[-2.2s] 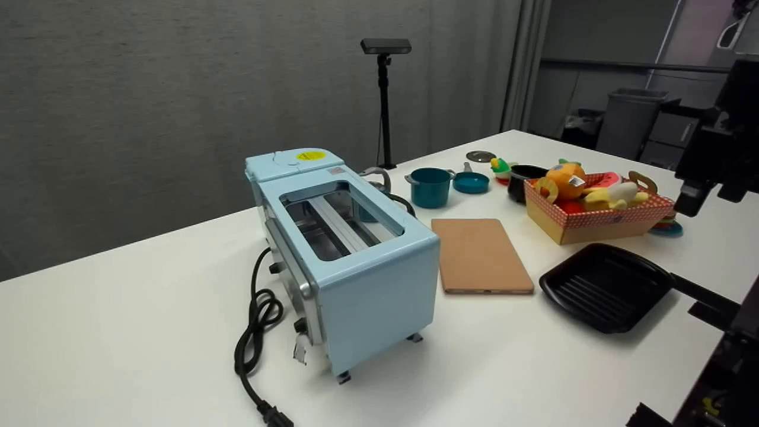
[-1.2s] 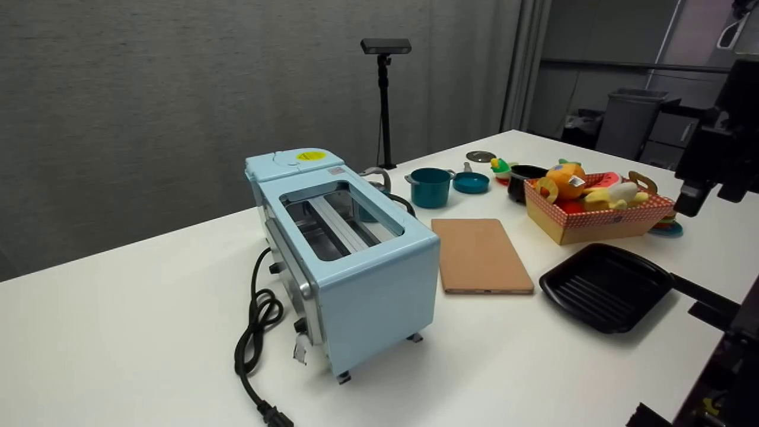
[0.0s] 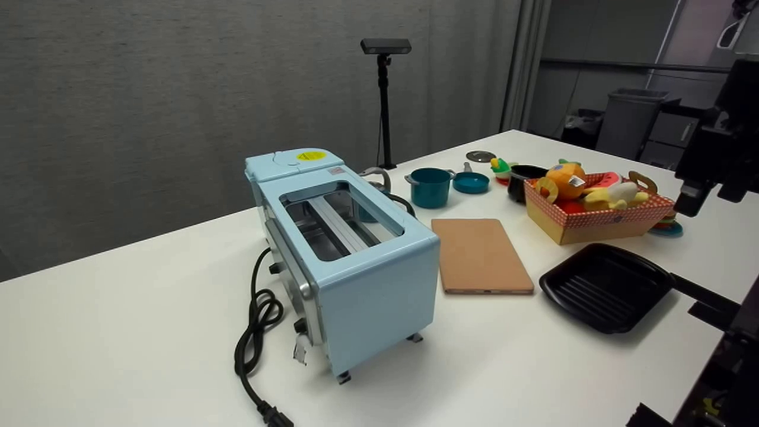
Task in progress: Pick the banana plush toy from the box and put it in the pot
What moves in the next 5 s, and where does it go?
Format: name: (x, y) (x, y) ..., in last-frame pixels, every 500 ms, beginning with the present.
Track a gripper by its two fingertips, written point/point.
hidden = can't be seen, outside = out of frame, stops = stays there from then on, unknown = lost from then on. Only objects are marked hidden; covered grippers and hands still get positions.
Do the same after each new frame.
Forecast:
black robot gripper: (685, 213)/(729, 199) (684, 214)/(728, 200) (683, 215)/(727, 200) (680, 217)/(725, 203) (677, 219)/(722, 205) (673, 198)/(722, 190) (665, 185)/(713, 183) (644, 175)/(691, 176) (621, 166)/(670, 170) (627, 151)/(674, 155) (628, 150)/(675, 154)

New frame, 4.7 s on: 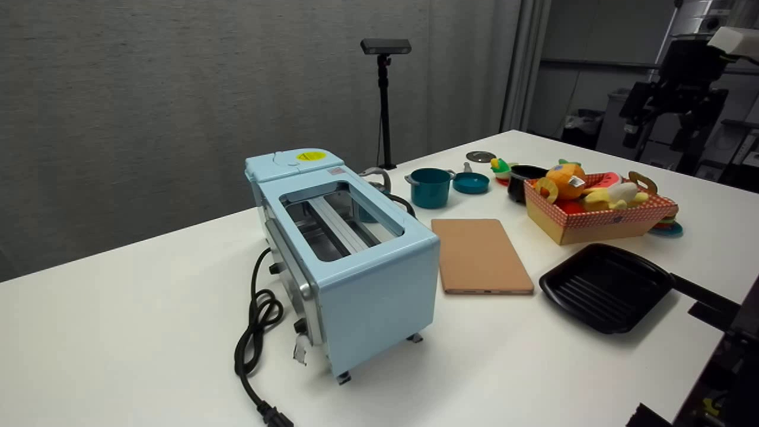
black robot gripper: (629, 146)/(676, 151) (627, 151)/(675, 156) (625, 144)/(673, 149) (624, 137)/(671, 144) (627, 144)/(673, 151) (627, 152)/(674, 158) (621, 162)/(667, 167) (613, 163)/(658, 168) (605, 168)/(650, 173) (592, 190)/(641, 193) (590, 206)/(629, 205)

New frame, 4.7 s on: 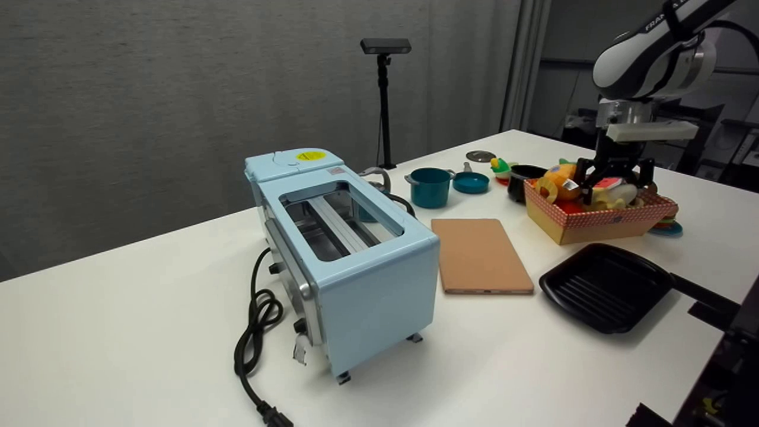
banana plush toy: (613, 197) (608, 200) (602, 187) (605, 152) (605, 124) (597, 109) (585, 102) (571, 99) (558, 97) (554, 97) (552, 98)
orange plush fruit: (563, 181) (564, 182) (563, 178) (574, 183) (579, 185) stops
black robot gripper: (586, 203)/(638, 204) (593, 206)/(621, 205) (596, 185)/(621, 184) (601, 147)/(625, 147) (604, 119)/(629, 119) (596, 103)/(621, 103) (583, 96)/(607, 96) (568, 92)/(591, 92) (556, 90)/(578, 90) (551, 90)/(572, 90) (549, 91)/(570, 91)

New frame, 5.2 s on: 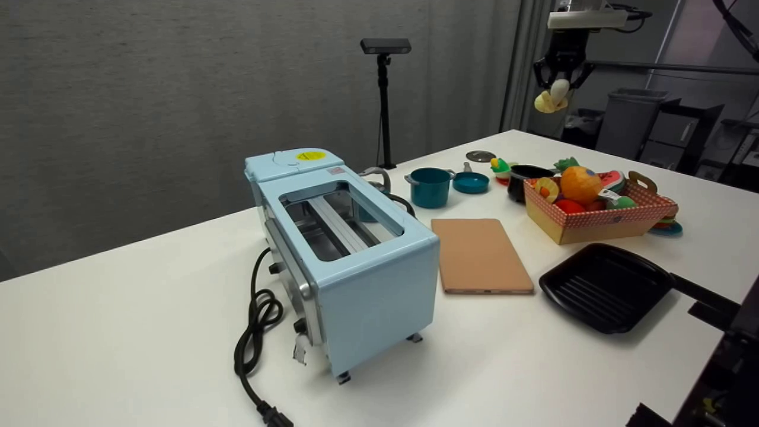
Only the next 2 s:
banana plush toy: (551, 98) (551, 109) (542, 136) (527, 172) (527, 172)
black robot gripper: (548, 91)/(569, 91) (541, 99)/(571, 100) (535, 103)/(573, 105) stops

